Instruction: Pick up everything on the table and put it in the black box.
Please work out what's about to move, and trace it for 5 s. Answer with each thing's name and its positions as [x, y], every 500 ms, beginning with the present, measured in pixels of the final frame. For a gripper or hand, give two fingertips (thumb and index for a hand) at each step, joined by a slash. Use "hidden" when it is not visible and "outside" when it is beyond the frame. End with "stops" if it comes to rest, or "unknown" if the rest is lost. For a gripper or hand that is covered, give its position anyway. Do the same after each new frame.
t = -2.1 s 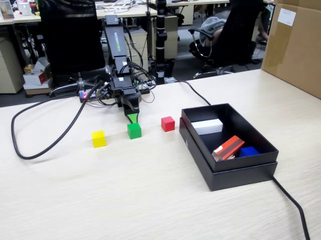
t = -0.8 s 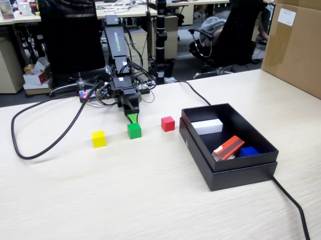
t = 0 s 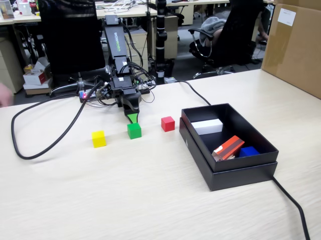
yellow cube: [99, 139] [99, 139] [99, 139] [99, 139] [99, 139] [99, 139] [99, 139] [99, 139] [100, 136] [101, 132] [103, 127]
black robot gripper: [135, 125]/[135, 112] [135, 125]/[135, 112] [135, 125]/[135, 112] [134, 111]/[136, 103] [132, 97]/[137, 94] [110, 96]/[109, 97] [99, 121]/[97, 127] [97, 135]/[94, 144] [99, 136]/[97, 146] [102, 132]/[100, 140] [104, 128]/[104, 135]
human hand: [11, 101]/[5, 106] [57, 98]/[49, 110] outside outside outside outside outside outside outside outside outside

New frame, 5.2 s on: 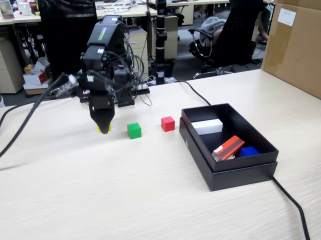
yellow cube: [104, 125] [156, 111] [196, 111] [209, 130] [214, 142] [217, 142] stops
green cube: [134, 131] [134, 131] [134, 131] [134, 131] [134, 131] [134, 131] [134, 131] [134, 131] [134, 131] [134, 131] [148, 130]
black robot gripper: [105, 127]/[105, 133] [155, 112]/[162, 117] [193, 111]/[204, 116] [204, 126]/[220, 129] [199, 121]/[222, 121] [187, 105]/[209, 103] [164, 114]/[179, 116] [141, 123]/[149, 130] [132, 130]/[138, 139] [132, 131]/[136, 140] [146, 130]/[151, 137]

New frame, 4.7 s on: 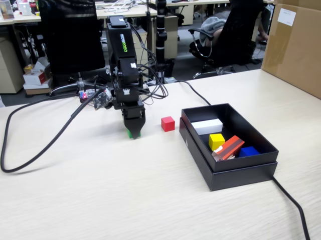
green cube: [133, 130] [158, 129] [182, 128] [201, 128] [203, 136] stops
red cube: [168, 124] [168, 124] [168, 124] [168, 124] [168, 124] [168, 124] [168, 124] [168, 124] [168, 124] [168, 124] [167, 114]
black robot gripper: [132, 131]/[135, 139] [155, 130]/[161, 136] [178, 128]/[186, 134] [197, 125]/[208, 130] [199, 120]/[218, 122] [172, 108]/[187, 109] [159, 107]/[170, 110] [161, 114]/[172, 120] [164, 121]/[174, 129] [164, 125]/[171, 132] [164, 116]/[169, 121]

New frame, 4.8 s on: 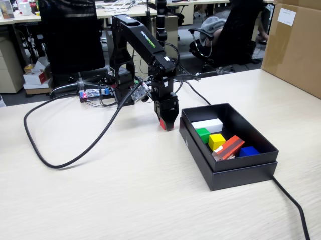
red cube: [167, 123] [167, 101] [189, 109] [211, 117] [221, 126] [226, 134] stops
black robot gripper: [164, 125]/[169, 130] [163, 103]/[168, 107] [184, 110]/[192, 115] [206, 118]/[217, 122] [212, 119]/[229, 118] [203, 115]/[225, 108] [151, 107]/[165, 98] [134, 119]/[141, 113] [133, 125]/[137, 114] [135, 127]/[138, 113] [138, 127]/[141, 113]

